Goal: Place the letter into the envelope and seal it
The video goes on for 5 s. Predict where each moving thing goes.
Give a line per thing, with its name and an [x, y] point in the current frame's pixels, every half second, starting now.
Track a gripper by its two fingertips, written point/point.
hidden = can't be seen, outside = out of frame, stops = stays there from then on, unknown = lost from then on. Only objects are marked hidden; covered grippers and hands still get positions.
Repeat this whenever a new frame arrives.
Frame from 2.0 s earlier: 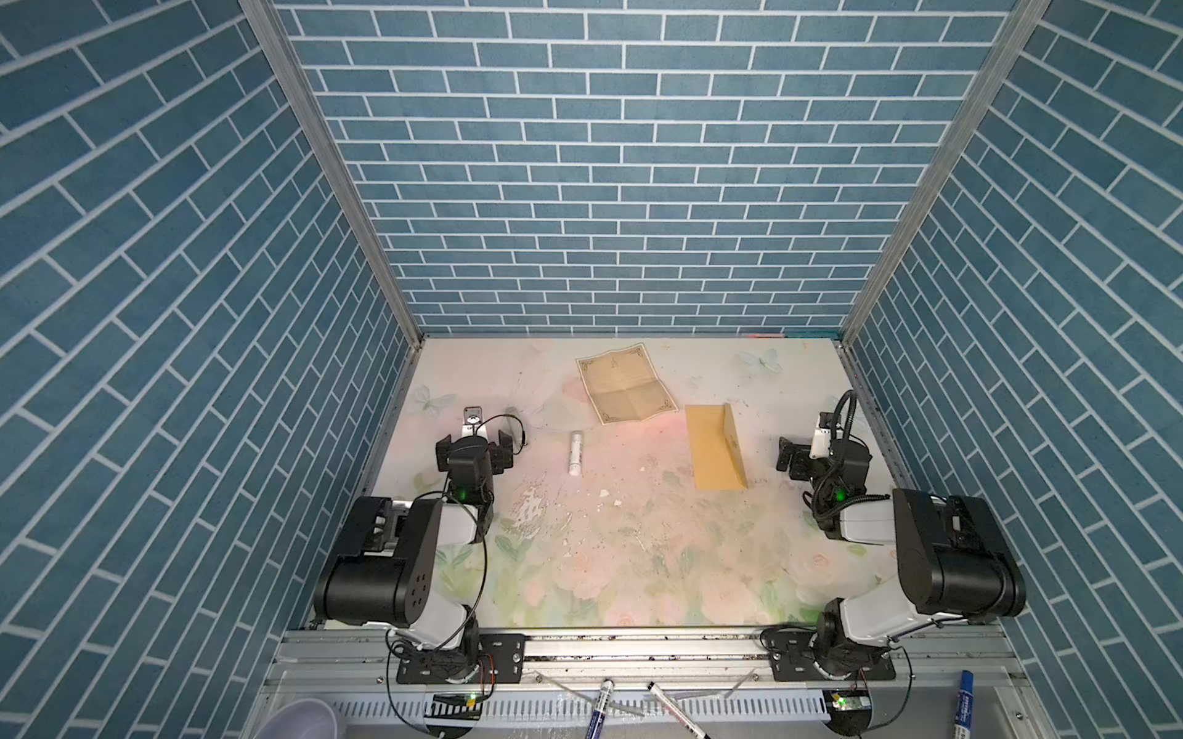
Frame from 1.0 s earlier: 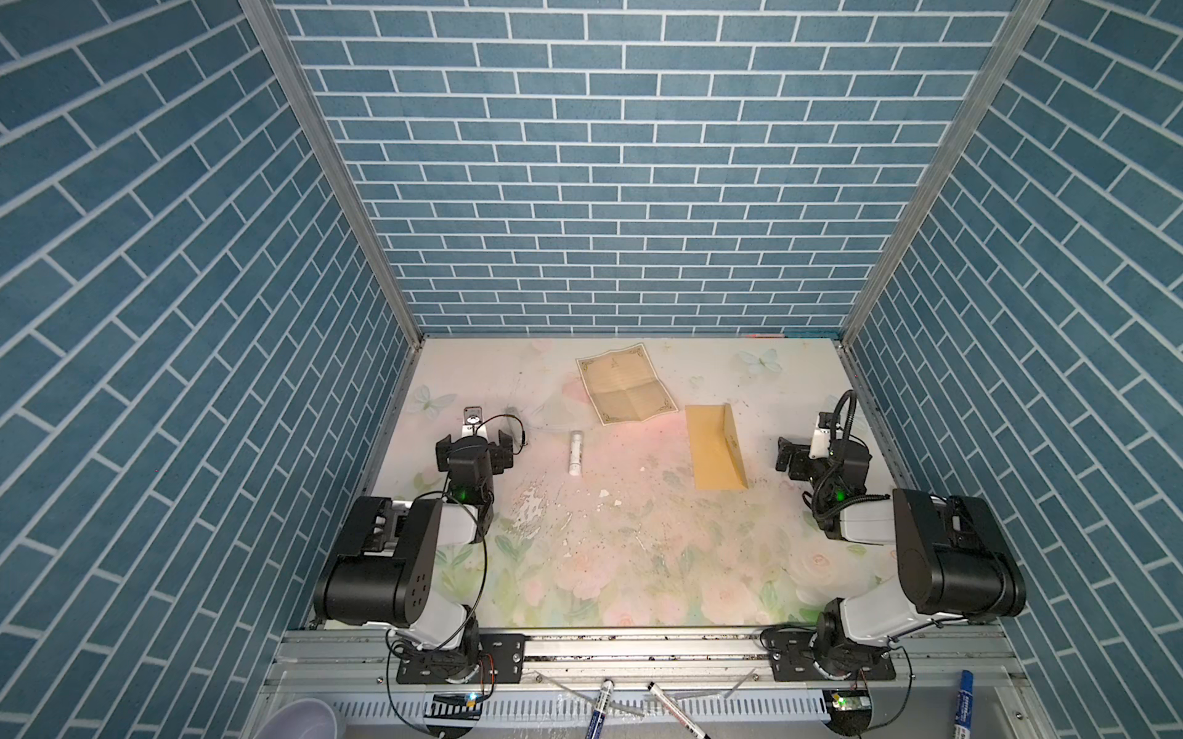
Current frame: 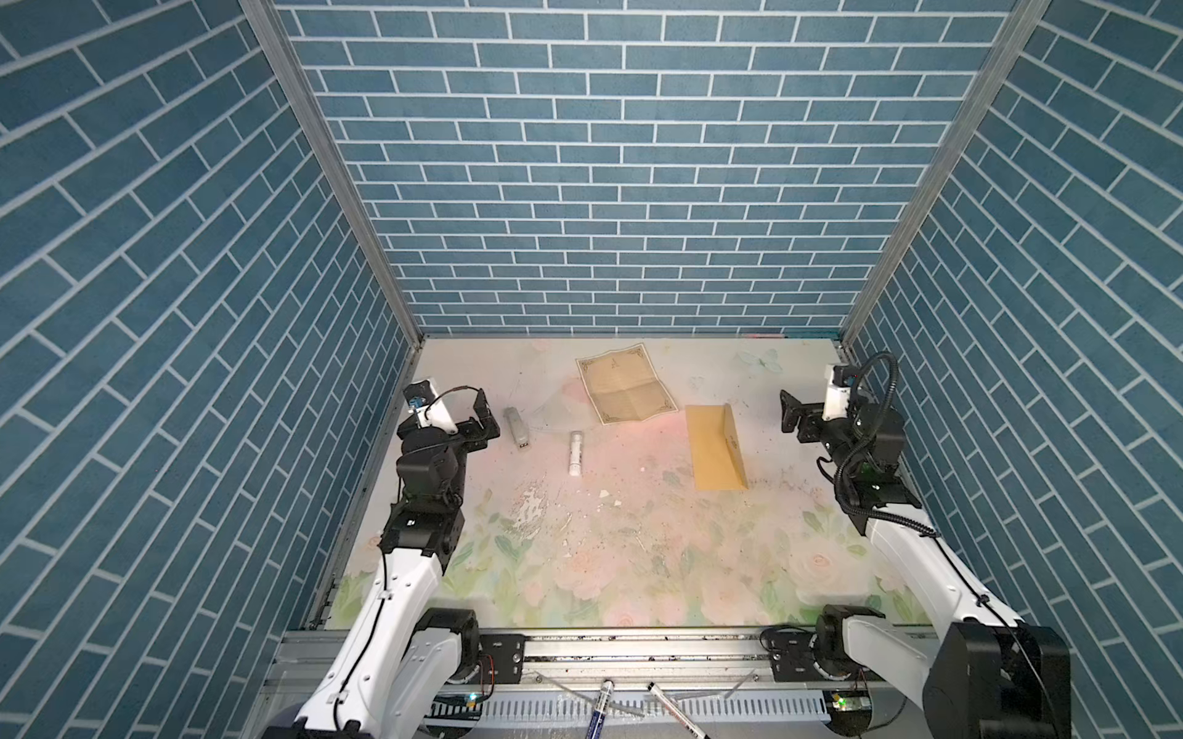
cream paper letter: [627, 384] [627, 384] [627, 384] [627, 384] [627, 384] [621, 384] [617, 367] [621, 381] [627, 415] [630, 436] [634, 440]
robot's left gripper: [431, 405]/[482, 392] [471, 427]/[515, 416] [484, 430]/[524, 419] [485, 431]/[525, 419] [486, 431]/[525, 419] [487, 427]/[526, 416] [504, 417]/[544, 414] [552, 400]/[594, 430] [589, 414]/[614, 460] [605, 427]/[619, 470] [612, 439]/[618, 459]
robot's right gripper: [782, 392]/[828, 389] [693, 407]/[728, 374] [636, 447]/[647, 405] [632, 435]/[637, 401] [630, 425]/[632, 407] [628, 411]/[628, 410] [639, 369]/[639, 368] [667, 400]/[668, 399] [683, 424]/[683, 423] [686, 436]/[686, 435] [684, 439]/[684, 438]

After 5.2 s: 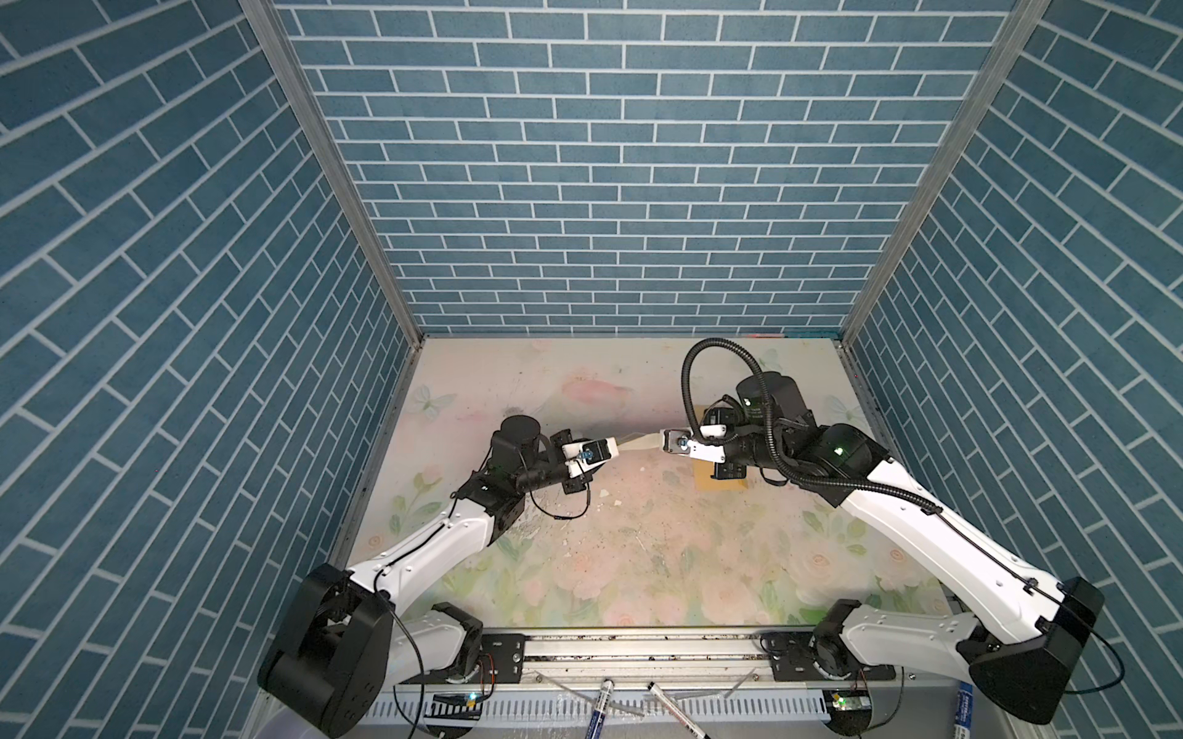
cream paper letter: [636, 442] [641, 442] [645, 425] [660, 473] [664, 480] [660, 481] [658, 483] [658, 485] [661, 486] [660, 471] [659, 461]
robot's left gripper: [615, 445]/[617, 453] [619, 458]/[619, 458] [628, 468]/[628, 468] [632, 471]/[632, 471] [634, 473]/[634, 473] [632, 468]/[633, 473] [612, 446]/[626, 479] [624, 451]/[634, 481] [632, 464]/[633, 468] [628, 458]/[628, 458] [625, 453]/[625, 453]
robot's right gripper: [684, 439]/[684, 438] [680, 439]/[683, 417] [683, 441]/[700, 394] [655, 481]/[657, 447] [642, 475]/[642, 462] [641, 468]/[641, 467] [652, 458]/[652, 457] [647, 465]/[647, 464] [645, 468]/[645, 467] [646, 459]/[649, 447] [659, 447]/[661, 443]

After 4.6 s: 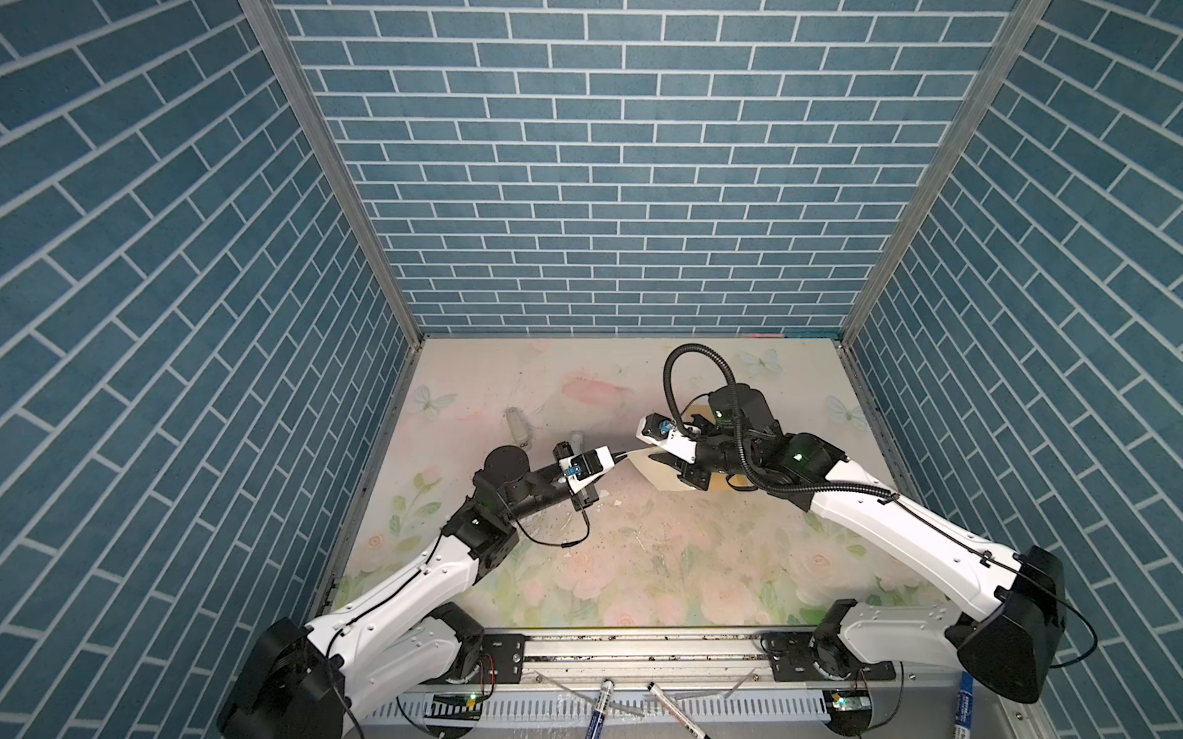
cream paper letter: [660, 467] [659, 460] [657, 453] [656, 449] [655, 447] [646, 444] [631, 467] [627, 488] [634, 488] [641, 483] [645, 478]
robot's left gripper: [626, 456]/[626, 456] [625, 452]/[625, 453] [622, 451]/[622, 451] [620, 449]/[620, 449] [620, 448]/[620, 448] [616, 443]/[626, 465] [622, 444]/[632, 472] stops
robot's right gripper: [650, 457]/[653, 444] [660, 445]/[661, 444] [665, 444]/[667, 440] [669, 444]/[671, 441] [678, 449]/[678, 448] [685, 439]/[685, 438] [667, 462]/[667, 461] [655, 475]/[655, 474] [652, 482]/[652, 481] [652, 485]/[652, 484] [679, 469]/[686, 446]

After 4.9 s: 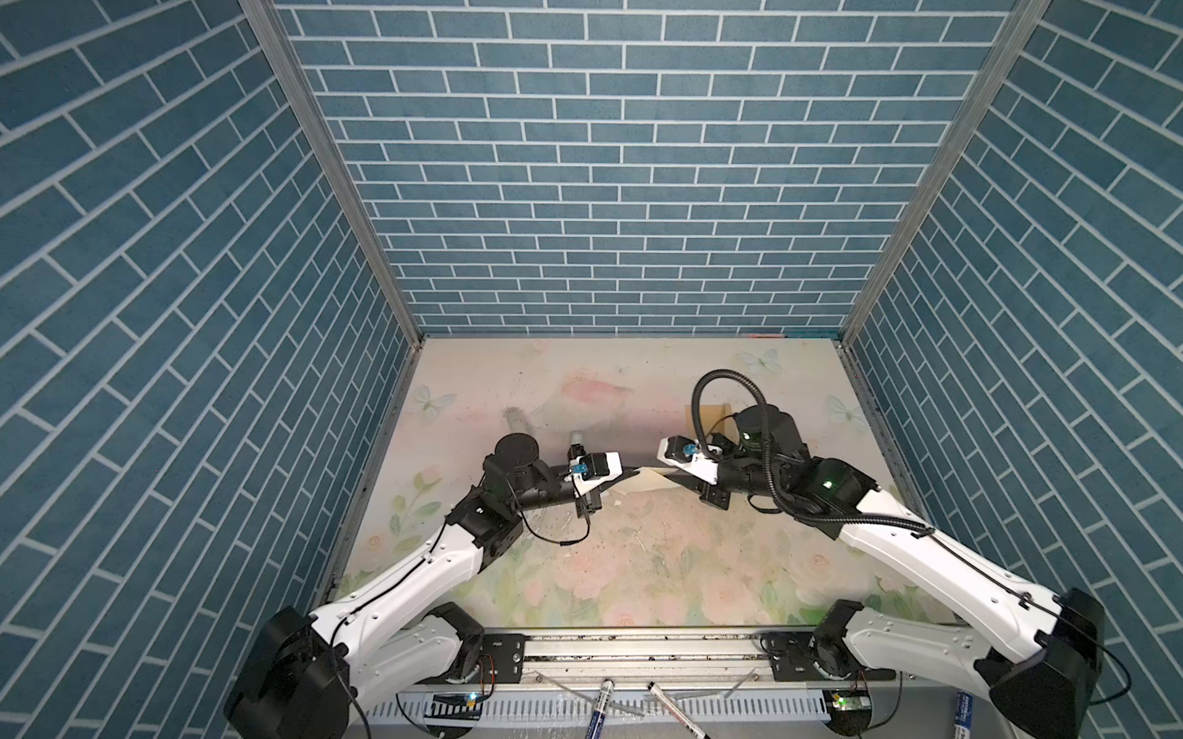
robot's right gripper: [667, 475]/[671, 456] [662, 480]/[666, 457] [644, 476]/[645, 464] [643, 472]/[643, 471] [649, 467]/[649, 466] [653, 467]/[653, 466] [663, 461]/[663, 460] [666, 465]/[666, 464] [669, 466]/[669, 465] [677, 462]/[677, 461] [688, 452]/[689, 451]

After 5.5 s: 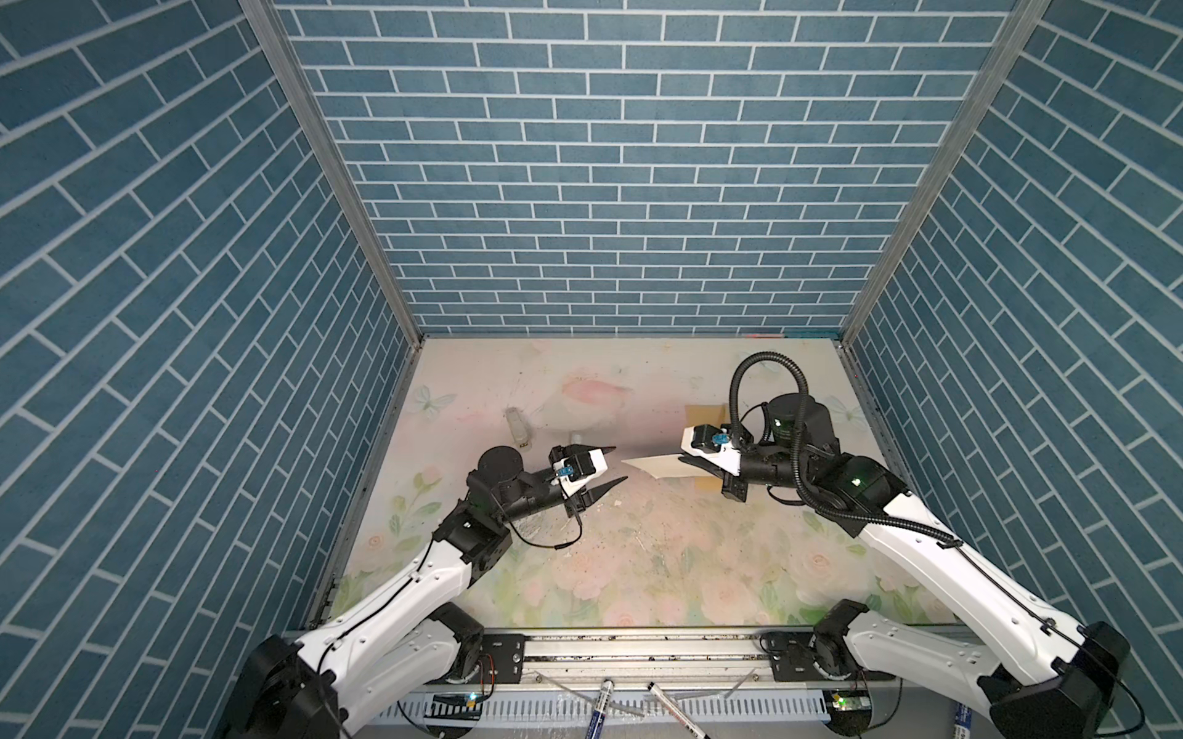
cream paper letter: [665, 466] [647, 483] [640, 484] [637, 479] [623, 464] [602, 453] [601, 454] [604, 454] stops
yellow-brown envelope: [717, 447] [717, 447] [717, 447] [717, 447] [717, 447] [717, 447] [717, 447] [717, 447] [709, 444] [698, 440] [679, 440]
robot's left gripper: [616, 451]/[626, 477] [635, 459]/[641, 491] [640, 470]/[643, 486] [639, 474]/[639, 474] [619, 456]/[619, 457] [599, 447]/[599, 447] stops
robot's right gripper: [681, 457]/[681, 456] [662, 476]/[662, 475] [655, 474]/[655, 473] [653, 467]/[653, 461] [671, 450]/[689, 421] [706, 428]/[742, 411] [713, 426]/[749, 417] [720, 429]/[744, 423] [723, 432]/[735, 429] [726, 434]/[727, 434] [692, 408]/[692, 408]

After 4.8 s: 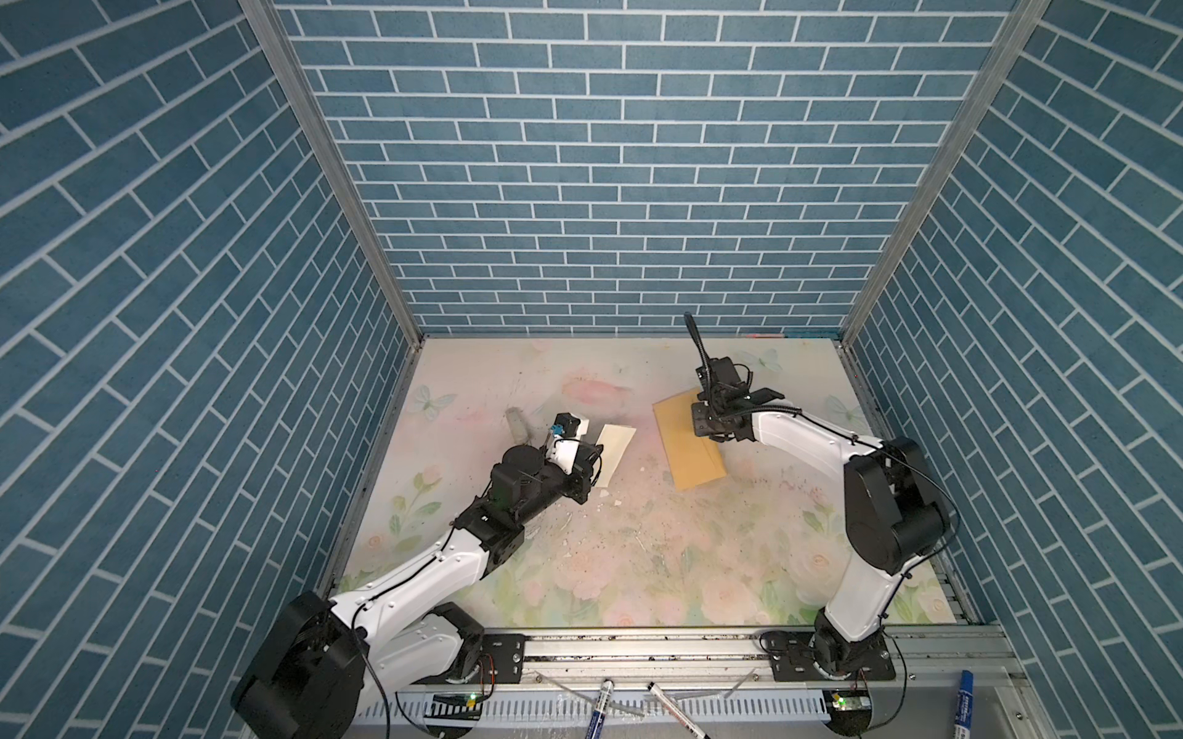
cream paper letter: [608, 453] [614, 450] [620, 452] [627, 458] [632, 464] [629, 468] [628, 469] [628, 469] [628, 471] [634, 446] [633, 417]
yellow-brown envelope: [691, 438] [660, 444] [651, 463] [651, 472] stops
robot's left gripper: [603, 447]/[603, 447] [608, 441]/[608, 441] [614, 443]/[614, 443] [624, 449]/[624, 449] [628, 456]/[628, 456] [626, 459]/[626, 459] [627, 457]/[627, 457] [627, 456]/[627, 456] [626, 458]/[626, 458] [628, 433]/[628, 433] [620, 404]/[620, 404]
robot's right gripper: [707, 418]/[708, 418] [677, 418]/[677, 418] [672, 439]/[672, 439] [671, 457]/[677, 459] [671, 459]/[688, 463] [676, 456]/[697, 459] [687, 456]/[709, 457] [687, 466]/[710, 463] [684, 465]/[708, 459] [676, 444]/[706, 439] [679, 410]/[710, 407]

